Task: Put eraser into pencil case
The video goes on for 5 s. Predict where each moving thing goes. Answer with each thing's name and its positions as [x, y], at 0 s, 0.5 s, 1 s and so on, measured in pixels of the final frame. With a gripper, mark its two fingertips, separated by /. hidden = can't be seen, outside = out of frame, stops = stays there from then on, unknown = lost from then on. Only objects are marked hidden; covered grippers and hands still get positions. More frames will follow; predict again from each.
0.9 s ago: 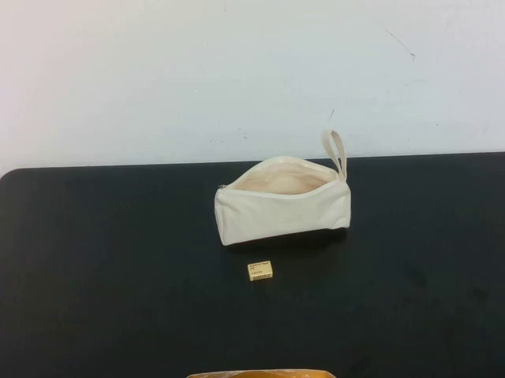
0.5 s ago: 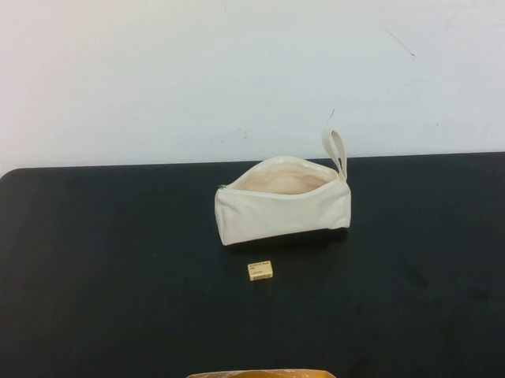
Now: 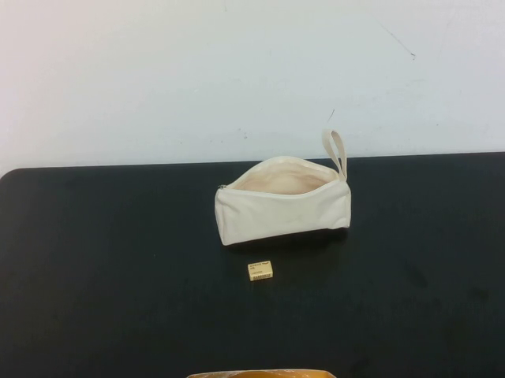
robot's left gripper: outside outside outside [11, 368]/[11, 368] [59, 284]/[59, 284] [147, 244]/[147, 244] [260, 254]/[270, 260] [235, 256]/[276, 264] [245, 260]/[283, 267] [242, 266]/[274, 270] [244, 273]/[270, 277]

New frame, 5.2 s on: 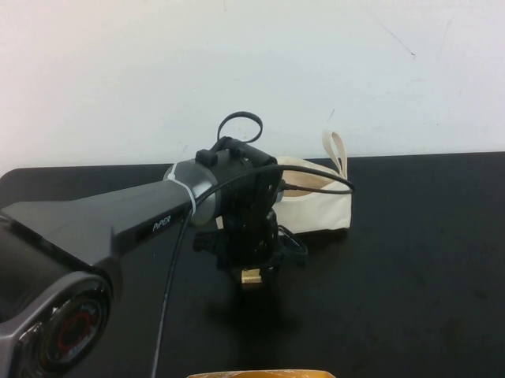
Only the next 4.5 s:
robot's left gripper: [243, 278]/[263, 281] [266, 229]/[287, 239] [282, 172]/[303, 178] [252, 161]/[280, 170] [218, 171]/[218, 171] [105, 270]/[105, 270] outside outside outside outside

